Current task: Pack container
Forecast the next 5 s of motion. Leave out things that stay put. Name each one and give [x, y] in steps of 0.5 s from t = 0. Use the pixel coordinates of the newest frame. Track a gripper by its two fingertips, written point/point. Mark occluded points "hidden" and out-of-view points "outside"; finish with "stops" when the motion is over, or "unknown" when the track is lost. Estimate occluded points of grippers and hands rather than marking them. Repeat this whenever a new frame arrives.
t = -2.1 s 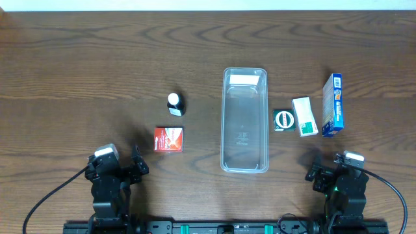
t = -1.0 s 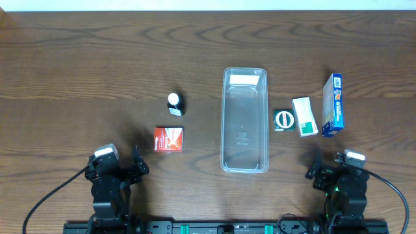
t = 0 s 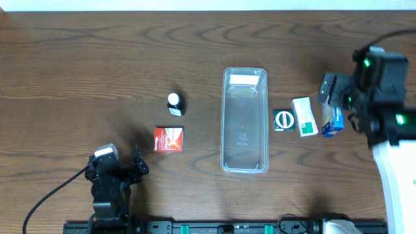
blue Kool Fever box: [333, 105] [332, 105] [331, 106] [299, 89] [265, 74] [253, 86] [242, 99] [235, 106] [235, 106] [244, 108] [244, 107]
robot's right gripper: [324, 80]/[363, 87] [329, 91]/[354, 98] [332, 100]/[335, 101] [331, 73]/[332, 73] [260, 76]/[260, 76] [248, 91]/[248, 91] [239, 93]/[251, 98] [243, 86]/[245, 87] [230, 95]/[230, 95] [233, 104]/[233, 104] [243, 88]/[255, 88]

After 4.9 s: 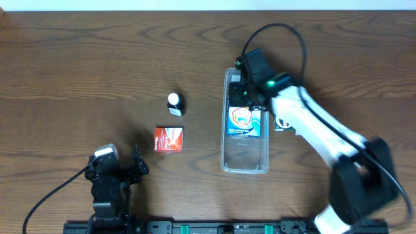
white and green box: [304, 116] [304, 116] [304, 116] [308, 118] [304, 109] [282, 94] [253, 105] [248, 107] [250, 108] [254, 107] [256, 107]
robot's right gripper: [236, 94]/[238, 94] [306, 86]/[338, 97] [293, 103]/[319, 112] [300, 114]/[314, 118] [306, 103]/[320, 107] [254, 83]/[268, 83] [241, 95]/[256, 97] [246, 93]/[253, 94] [240, 101]/[240, 101] [242, 101]/[244, 101] [287, 85]/[315, 90]

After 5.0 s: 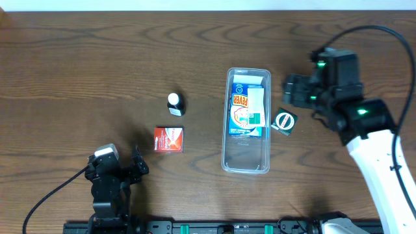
dark green box with white ring: [284, 122] [284, 122] [284, 122] hidden hidden [239, 102] stops
robot's left gripper: [103, 155]/[135, 145] [103, 155]/[135, 145] [103, 155]/[135, 145] [103, 155]/[135, 145] [103, 155]/[135, 145] [103, 155]/[135, 145] [103, 155]/[135, 145] [103, 155]/[135, 145] [103, 155]/[135, 145] [103, 155]/[134, 145] [114, 151]/[145, 144]
robot's right gripper: [287, 85]/[315, 90] [279, 115]/[303, 123] [276, 120]/[296, 128] [283, 122]/[301, 128] [269, 93]/[288, 95] [232, 97]/[251, 97] [230, 97]/[246, 97] [282, 85]/[304, 88] [316, 97]/[341, 107] [310, 97]/[335, 104] [306, 94]/[339, 103]

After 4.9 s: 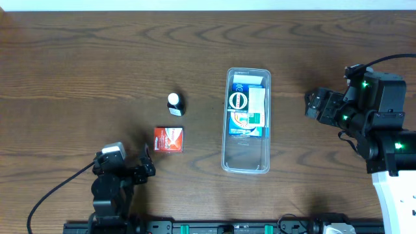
robot's left gripper: [115, 152]/[145, 145] [118, 135]/[150, 127] [136, 138]/[166, 131] [141, 132]/[173, 133] [143, 123]/[174, 122] [154, 89]/[185, 89] [164, 96]/[179, 96] [168, 98]/[175, 98] [172, 101]/[178, 101] [198, 98]/[205, 100] [234, 124]/[241, 127]
robot's right gripper: [306, 94]/[339, 103] [317, 93]/[351, 107] [332, 93]/[364, 112] stops

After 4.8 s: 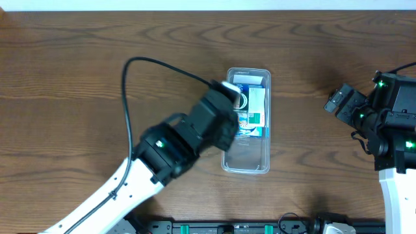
robot's left gripper: [227, 117]/[233, 120] [247, 127]/[254, 129] [249, 123]/[256, 123] [248, 126]/[255, 127] [254, 137]/[261, 138] [256, 134]/[265, 135] [245, 119]/[276, 124] [163, 115]/[199, 114] [143, 121]/[175, 118] [153, 134]/[182, 133] [153, 143]/[181, 140]

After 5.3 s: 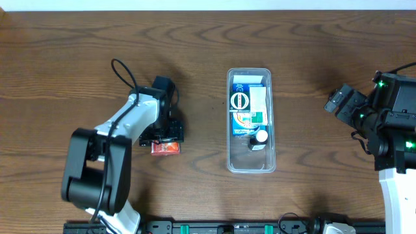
red medicine box: [165, 142] hidden hidden hidden hidden hidden [250, 86] stops
robot's left gripper: [153, 145]/[178, 142] [176, 128]/[203, 129] [225, 105]/[251, 109] [244, 86]/[269, 91] [233, 81]/[263, 87] [214, 71]/[248, 77] [92, 95]/[132, 83] [64, 114]/[104, 95] stops
robot's right gripper: [332, 93]/[364, 113] [332, 93]/[364, 113] [332, 93]/[364, 113] [332, 93]/[364, 113] [332, 93]/[364, 113] [332, 93]/[364, 113] [332, 93]/[364, 113] [332, 93]/[364, 113] [332, 93]/[364, 113] [343, 104]/[379, 123] [320, 141]/[356, 149]

